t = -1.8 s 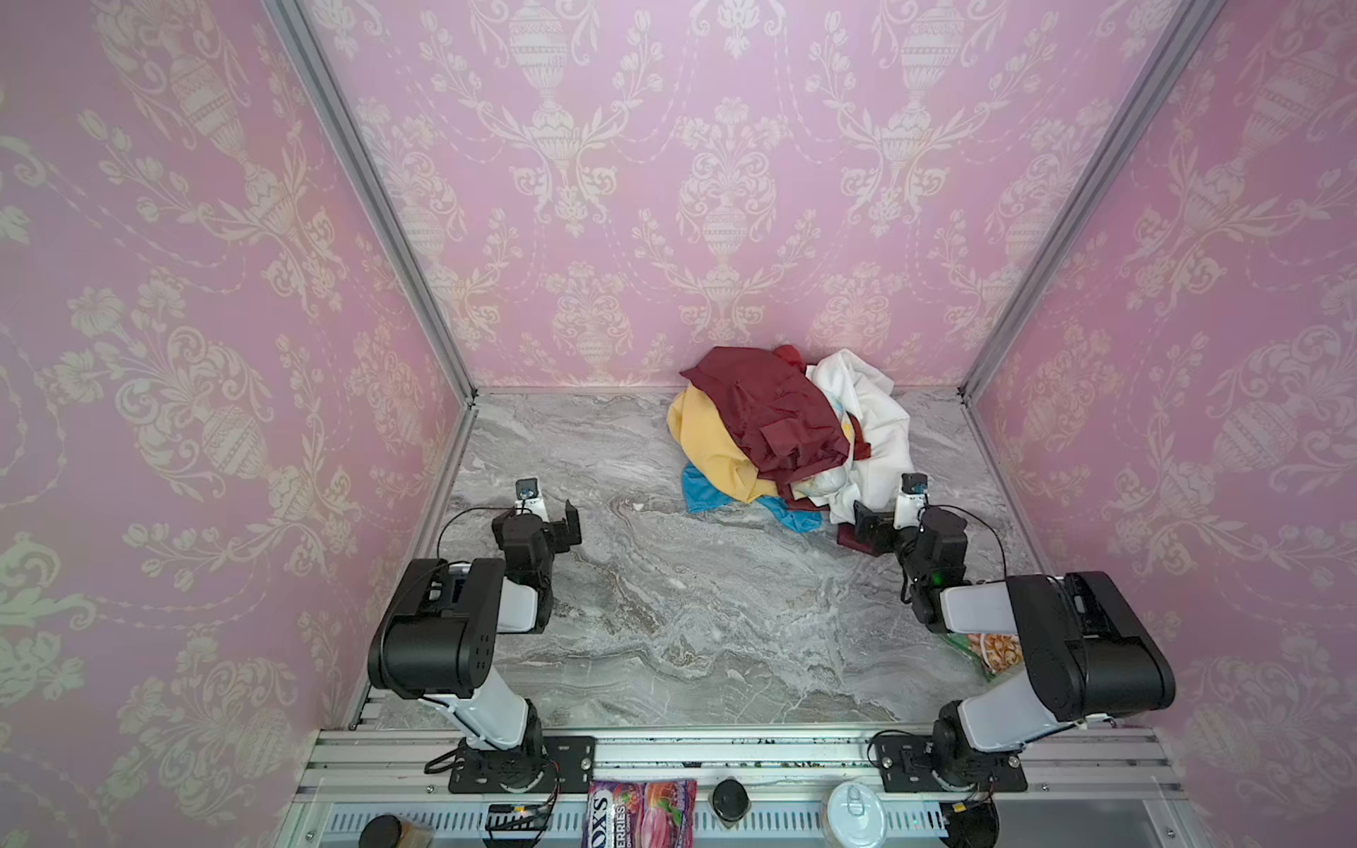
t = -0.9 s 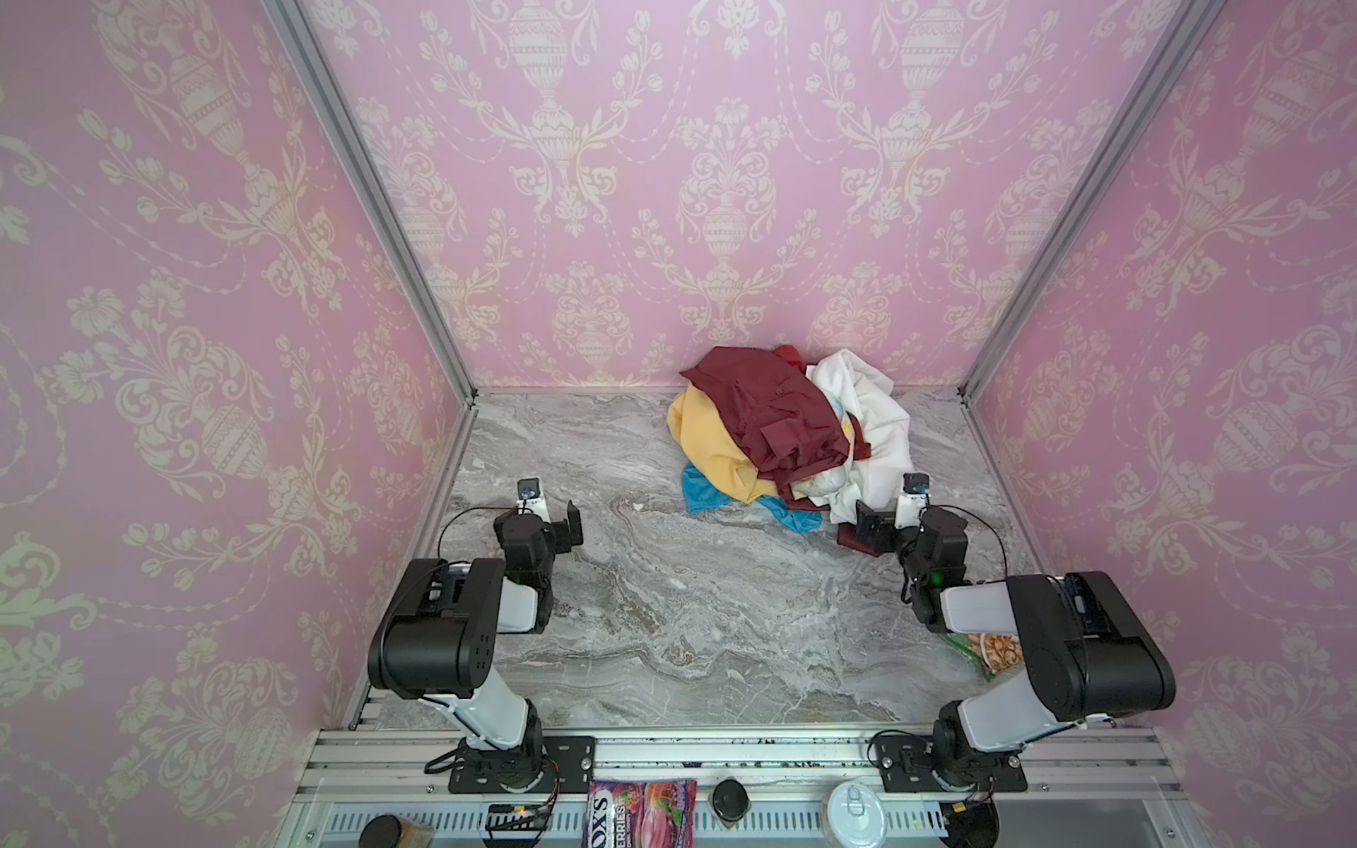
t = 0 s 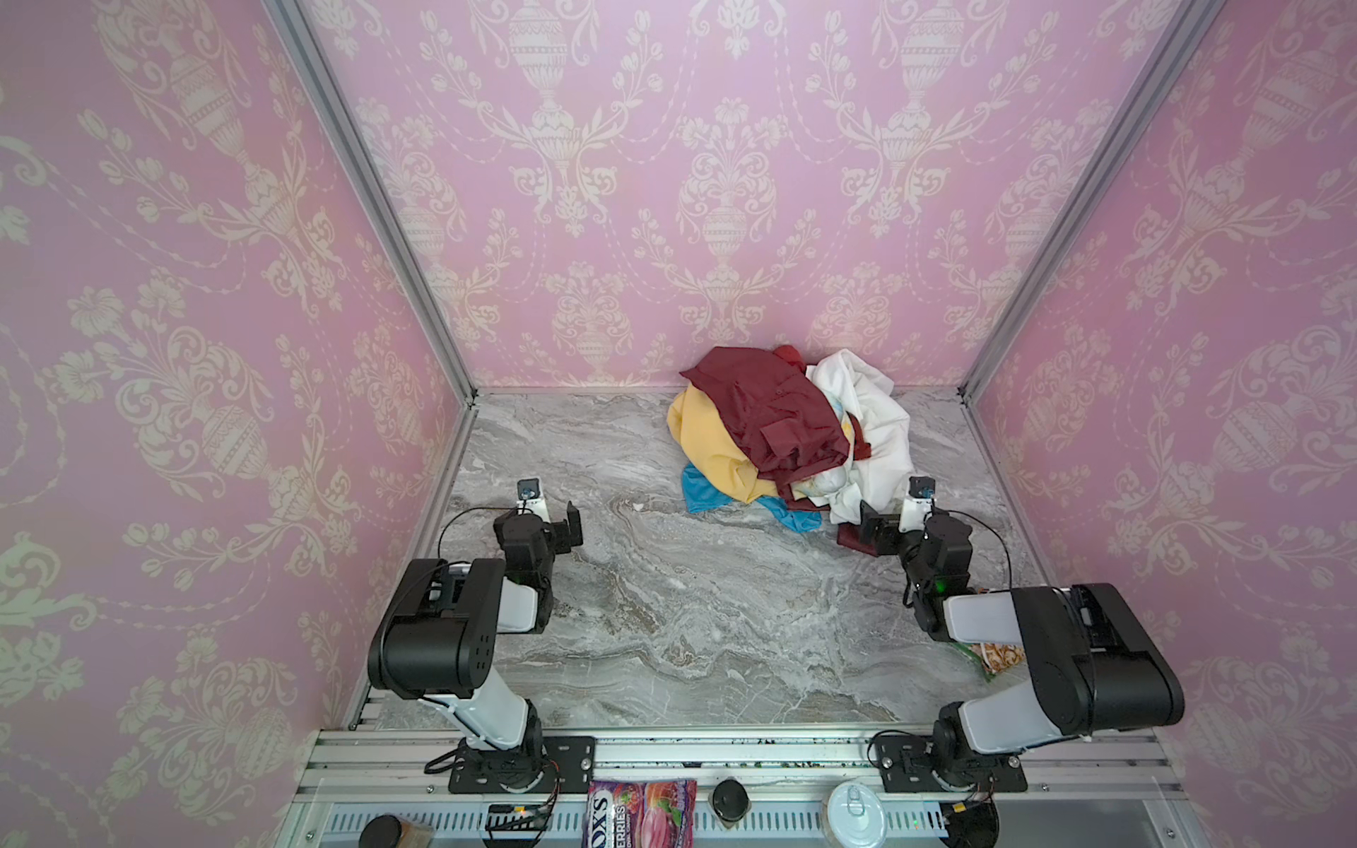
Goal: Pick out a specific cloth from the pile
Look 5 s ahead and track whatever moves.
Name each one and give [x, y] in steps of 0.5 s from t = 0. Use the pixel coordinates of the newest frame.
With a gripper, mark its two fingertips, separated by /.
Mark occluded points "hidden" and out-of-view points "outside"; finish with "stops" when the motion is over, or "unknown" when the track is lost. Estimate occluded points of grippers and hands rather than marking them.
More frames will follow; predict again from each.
robot's left gripper: [518, 511]/[569, 505] [532, 476]/[585, 474] [578, 468]/[622, 462] [639, 502]/[662, 494] [674, 514]/[692, 506] [680, 513]/[697, 504] [682, 508]/[700, 499] [685, 503]/[703, 494] [694, 497]/[696, 496] [694, 493]/[695, 492] [710, 426]/[711, 426]
robot's right gripper: [866, 500]/[916, 499] [883, 493]/[936, 497] [868, 456]/[924, 459] [813, 479]/[865, 465] [786, 502]/[833, 481] [784, 510]/[830, 488] [773, 517]/[819, 493] [775, 521]/[821, 496] [777, 521]/[824, 496] [778, 512]/[826, 488] [774, 505]/[823, 485]

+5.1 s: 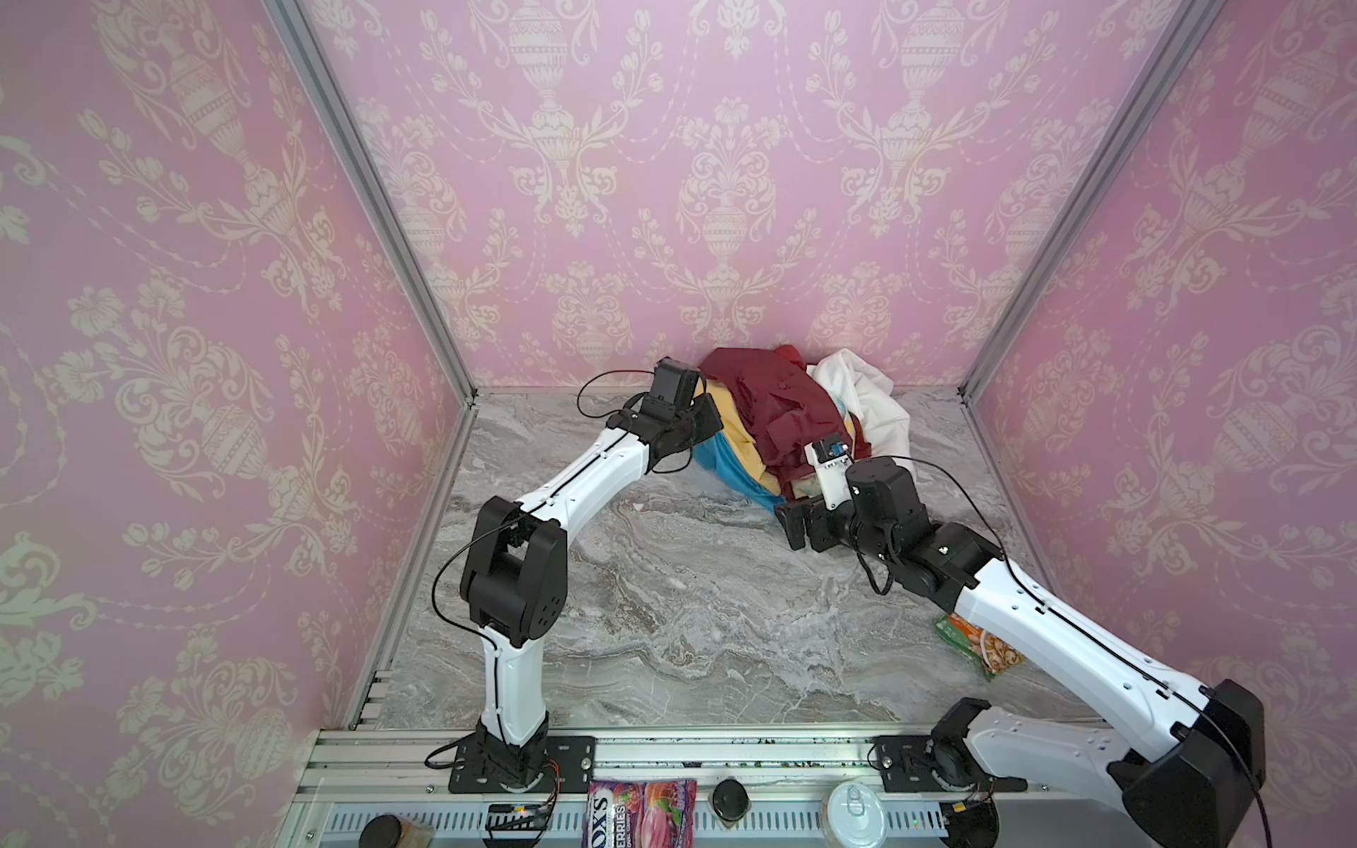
blue cloth: [740, 469] [735, 447] [735, 436] [734, 438] [734, 447] [756, 461] [821, 439] [841, 408] [844, 399] [843, 406] [833, 426]
purple cloth: hidden hidden hidden [683, 418] [656, 447] [668, 480] [700, 536] [717, 559] stops
yellow cloth: [740, 435] [758, 440] [775, 427] hidden [678, 416] [682, 435] [705, 463] stops
robot's left gripper: [713, 419]/[713, 419] [734, 378]/[735, 378] [753, 353]/[754, 353] [755, 333]/[756, 333] [744, 330]/[745, 329] [708, 372]/[710, 372] [755, 400]/[773, 397] [764, 426]/[790, 429] [799, 436]/[823, 450] [817, 432]/[839, 450] [835, 409]/[841, 412]
robot's right gripper: [773, 504]/[823, 484] [768, 502]/[818, 484] [752, 477]/[801, 459] [737, 442]/[786, 425] [757, 428]/[757, 428] [801, 369]/[801, 369] [862, 314]/[862, 314] [891, 266]/[891, 266] [879, 276]/[879, 276] [871, 280]/[872, 280] [852, 310]/[852, 310]

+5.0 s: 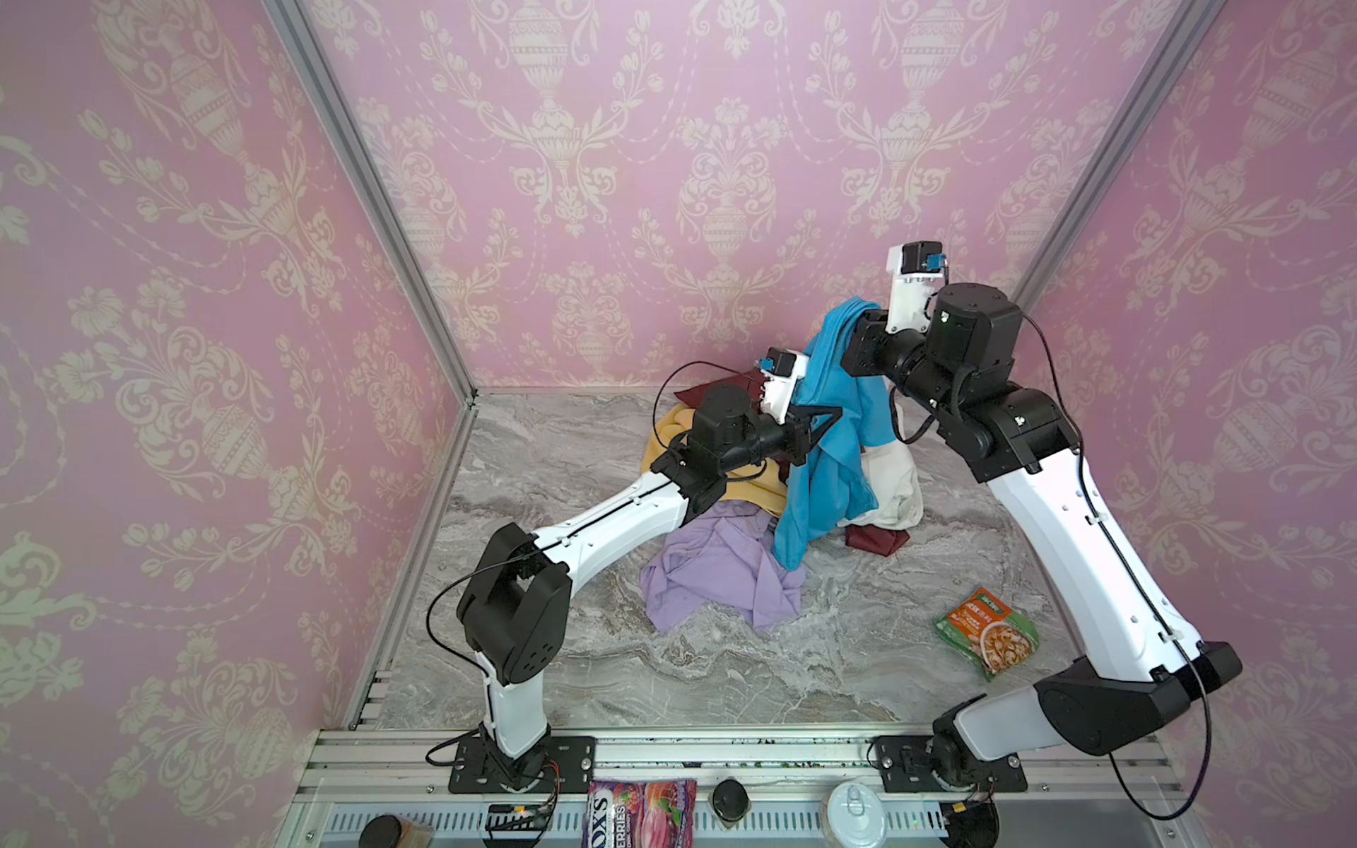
blue cloth: [833, 426] [835, 426] [809, 378] [700, 341] [564, 375] [540, 403] [556, 447] [564, 471] [561, 474] [551, 466] [536, 454]
robot's left gripper: [835, 409]/[841, 412] [843, 386]/[844, 386] [825, 319]/[826, 320] [692, 252]/[693, 252] [525, 305]/[526, 305] [511, 324]/[512, 323] [528, 414]/[529, 413] [555, 467]/[556, 467] [561, 478]/[572, 474] [547, 471]/[566, 463] [519, 456]/[537, 443]
robot's right gripper: [852, 310]/[852, 310] [860, 343]/[861, 343] [831, 387]/[886, 379] [795, 434]/[844, 417] [763, 454]/[805, 435] [749, 448]/[789, 430] [745, 464]/[785, 446] [739, 471]/[779, 455] [746, 476]/[790, 461] [746, 473]/[791, 458] [735, 475]/[776, 456]

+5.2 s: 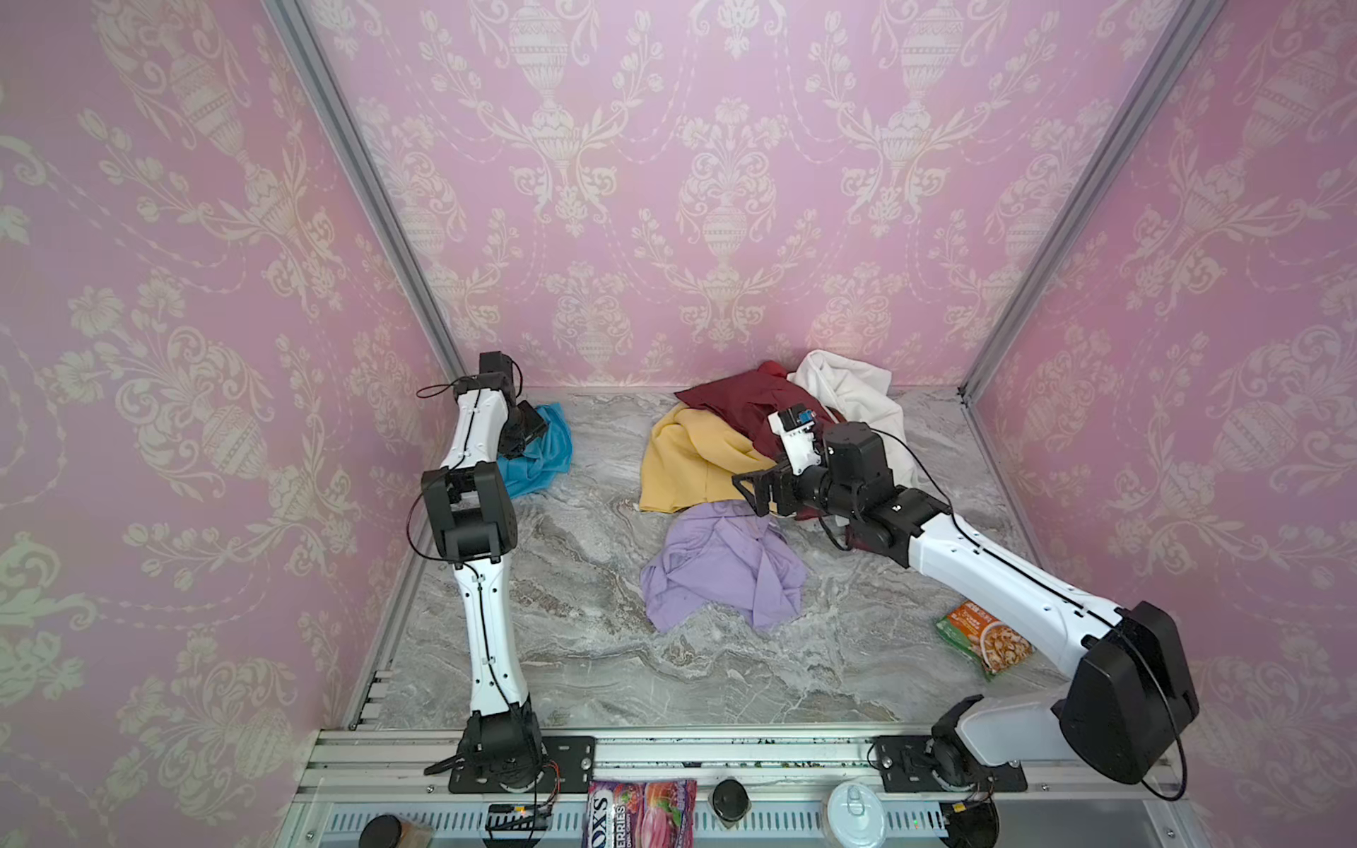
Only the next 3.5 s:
robot's left gripper: [518, 452]/[538, 436] [509, 447]/[548, 420] [509, 420]/[558, 402] [506, 454]/[559, 440] [519, 507]/[569, 499] stops
robot's right gripper: [733, 474]/[774, 452] [739, 471]/[781, 448] [765, 458]/[811, 436] [838, 456]/[896, 442] [860, 501]/[915, 496] stops

